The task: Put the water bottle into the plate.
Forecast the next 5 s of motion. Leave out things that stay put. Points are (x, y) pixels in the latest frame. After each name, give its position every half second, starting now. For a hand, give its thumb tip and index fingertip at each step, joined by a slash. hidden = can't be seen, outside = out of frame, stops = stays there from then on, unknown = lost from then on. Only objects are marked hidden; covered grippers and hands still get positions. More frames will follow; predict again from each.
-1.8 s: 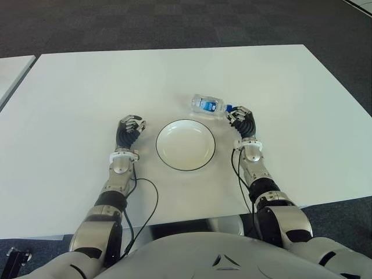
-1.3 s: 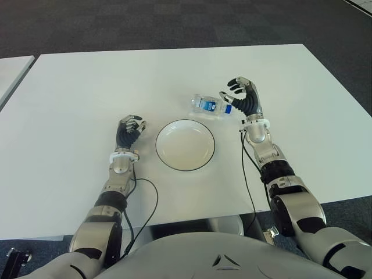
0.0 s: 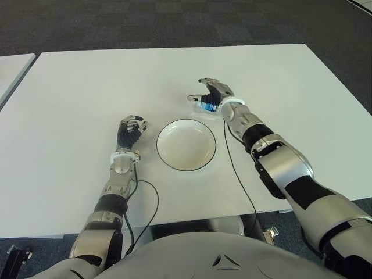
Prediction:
clear water bottle with blue cap: (211, 105) (212, 106) (213, 112) stops
right robot hand: (188, 98)/(199, 81) (188, 108)/(198, 93) (193, 115)/(198, 99) (196, 118)/(198, 101) (200, 115)/(202, 96) (205, 109)/(211, 92) (208, 103)/(217, 90) (207, 102)/(218, 89) (206, 103)/(215, 92) (204, 107)/(209, 95) (203, 109)/(200, 92)

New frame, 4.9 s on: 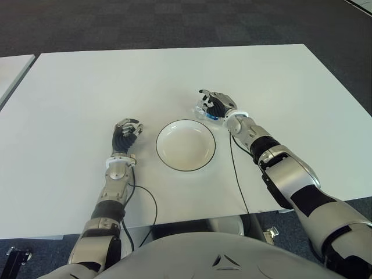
clear water bottle with blue cap: (213, 115) (213, 116) (216, 119) (218, 120) (220, 121) (224, 122) (228, 122) (228, 124) (229, 125) (230, 123) (232, 120)
right robot hand: (203, 109)/(200, 91) (201, 112)/(199, 97) (197, 116)/(198, 102) (196, 119)/(199, 103) (197, 120)/(201, 102) (202, 116)/(209, 96) (210, 112)/(220, 92) (213, 110)/(226, 92) (217, 109)/(232, 91) (218, 113)/(234, 97) (218, 119)/(234, 107)

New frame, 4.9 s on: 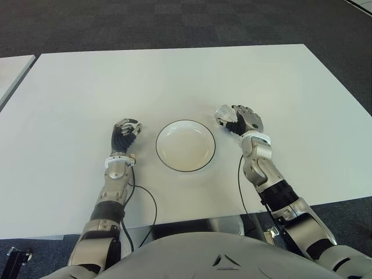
clear water bottle with blue cap: (232, 120) (232, 120) (228, 117) (223, 116) (222, 116) (219, 118) (218, 120) (216, 120) (217, 110) (220, 99) (219, 94)
right robot hand: (217, 119)/(233, 107) (220, 119)/(236, 109) (216, 119)/(233, 106) (213, 120)/(228, 103) (210, 120)/(225, 105) (208, 124)/(221, 108) (207, 126)/(219, 109) (206, 126)/(219, 109) (205, 118)/(221, 100) (205, 107)/(225, 88) (202, 104)/(223, 82)

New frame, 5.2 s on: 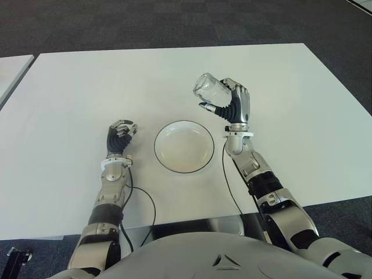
clear water bottle with blue cap: (217, 94) (199, 105) (184, 128) (180, 142) (180, 146) (179, 145) (179, 146) (182, 148) (183, 149) stops
right robot hand: (200, 104)/(221, 81) (185, 119)/(198, 91) (178, 144)/(179, 114) (178, 158)/(173, 131) (178, 160)/(172, 135) (177, 160)/(170, 132) (177, 162)/(166, 129) (174, 162)/(165, 127) (173, 156)/(166, 119) (171, 146)/(167, 105) (178, 138)/(185, 92)

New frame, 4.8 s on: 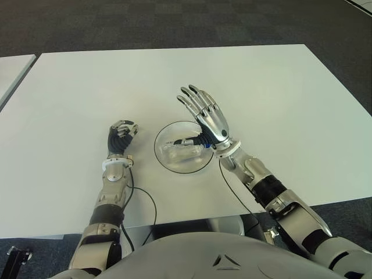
right robot hand: (174, 142)/(177, 97) (184, 132)/(198, 84) (212, 115)/(242, 82) (219, 114)/(240, 94) (228, 116)/(245, 101) (233, 116)/(247, 105) (238, 114)/(245, 110) (235, 114)/(240, 111) (232, 115)/(236, 112) (230, 115)/(233, 113) (228, 116)/(231, 114)

